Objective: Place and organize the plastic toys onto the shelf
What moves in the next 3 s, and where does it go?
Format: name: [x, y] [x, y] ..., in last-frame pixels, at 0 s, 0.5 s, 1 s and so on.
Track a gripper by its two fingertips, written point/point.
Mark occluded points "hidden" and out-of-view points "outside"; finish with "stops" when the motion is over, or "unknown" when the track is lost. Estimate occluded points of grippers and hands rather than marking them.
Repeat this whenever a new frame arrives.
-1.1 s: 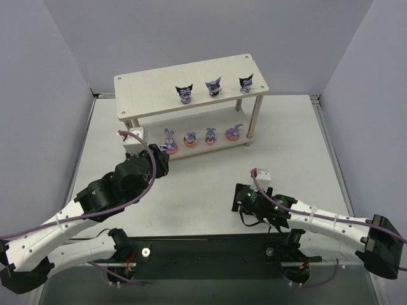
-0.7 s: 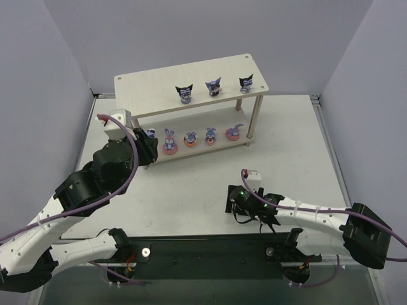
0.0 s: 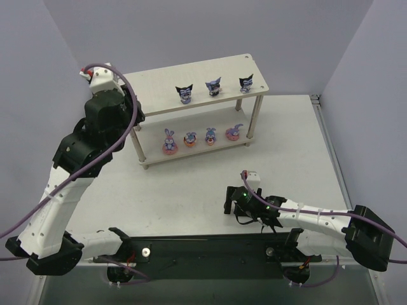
robot's left gripper: [125, 108]/[138, 104] [138, 106]/[150, 103] [143, 108]/[155, 105] [143, 109]/[155, 106] [142, 109]/[156, 105] [136, 109]/[161, 104] [98, 150]/[126, 145]

